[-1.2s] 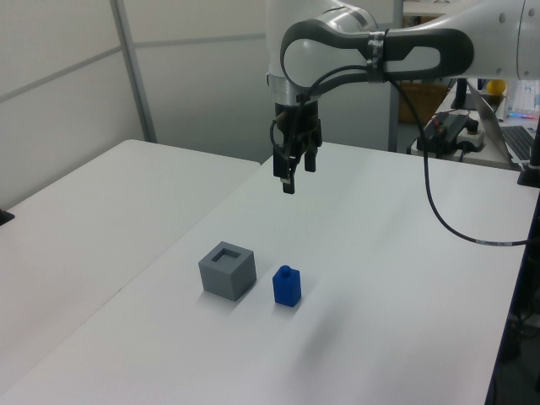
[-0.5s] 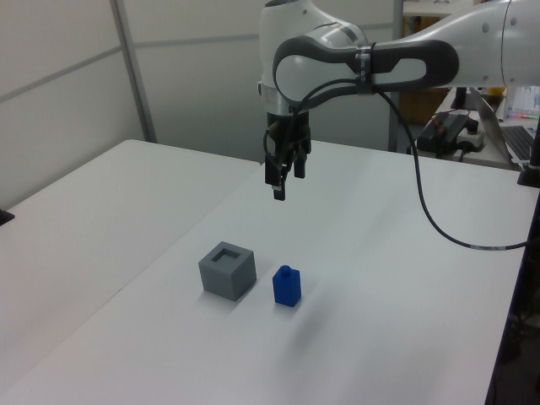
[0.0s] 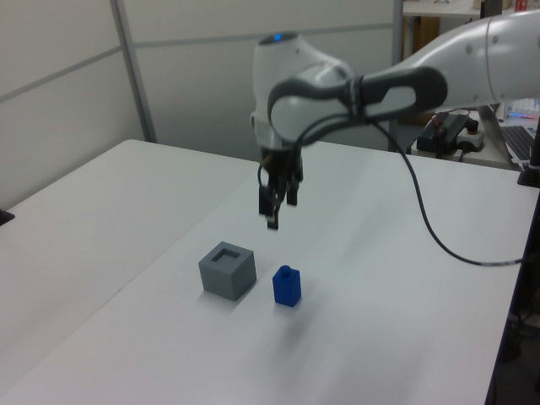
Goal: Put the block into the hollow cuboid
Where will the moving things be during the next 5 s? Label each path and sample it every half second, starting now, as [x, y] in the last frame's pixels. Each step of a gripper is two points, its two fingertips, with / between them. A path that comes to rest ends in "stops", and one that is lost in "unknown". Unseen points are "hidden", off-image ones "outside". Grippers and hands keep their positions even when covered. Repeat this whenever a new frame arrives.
blue block with knob: [287, 286] [287, 286] [287, 286] [285, 290] [276, 275] [262, 244] [249, 236] [236, 235] [229, 245] [224, 247] [224, 247]
gripper: [292, 204]/[274, 226] [288, 245]/[271, 269] [289, 265]/[274, 292] [288, 277]/[279, 294] [283, 268]/[275, 282] [266, 226]/[257, 239] [256, 218]/[245, 230] [243, 220]/[232, 232] [237, 232]/[225, 243] [232, 234]/[219, 245] [231, 234]/[219, 245]

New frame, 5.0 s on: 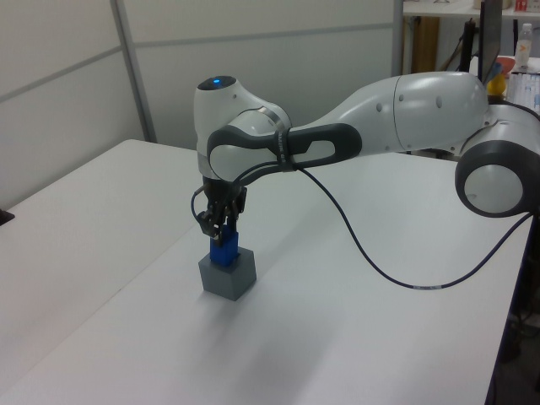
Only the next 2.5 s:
gripper: [231, 234]/[219, 245] [231, 234]/[218, 245] [230, 232]/[217, 243] [231, 231]/[217, 242] [235, 226]/[213, 243] [237, 223]/[211, 244]

